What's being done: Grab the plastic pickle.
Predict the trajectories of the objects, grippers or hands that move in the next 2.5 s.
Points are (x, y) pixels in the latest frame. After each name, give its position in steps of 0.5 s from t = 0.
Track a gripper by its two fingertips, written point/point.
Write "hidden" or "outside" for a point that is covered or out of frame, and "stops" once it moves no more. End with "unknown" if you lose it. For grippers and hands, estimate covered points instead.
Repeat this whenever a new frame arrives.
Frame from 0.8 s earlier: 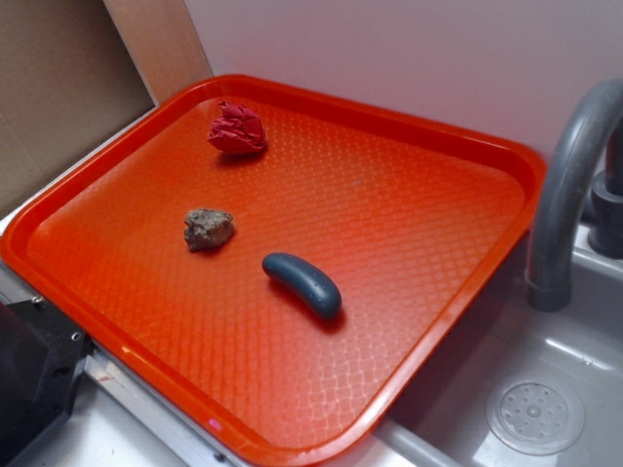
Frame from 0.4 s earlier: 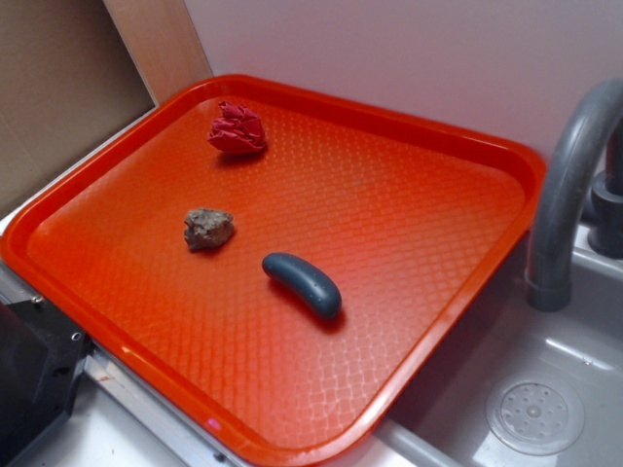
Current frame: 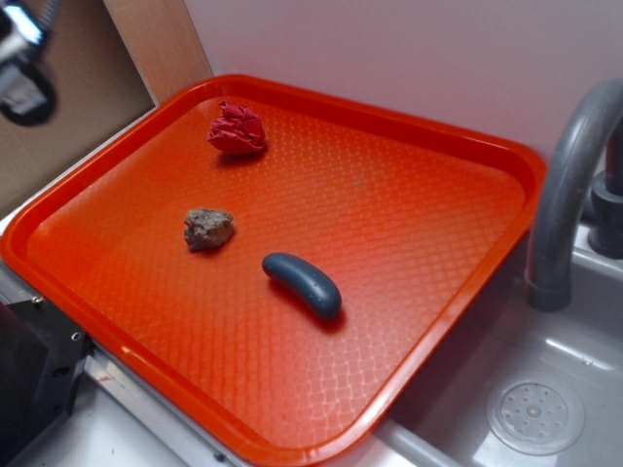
robot's right gripper: (44, 50)/(56, 90) (180, 101)/(143, 157) (280, 168)/(224, 220) (310, 243)/(255, 299) (326, 261)/(284, 314) (312, 269)/(283, 310)

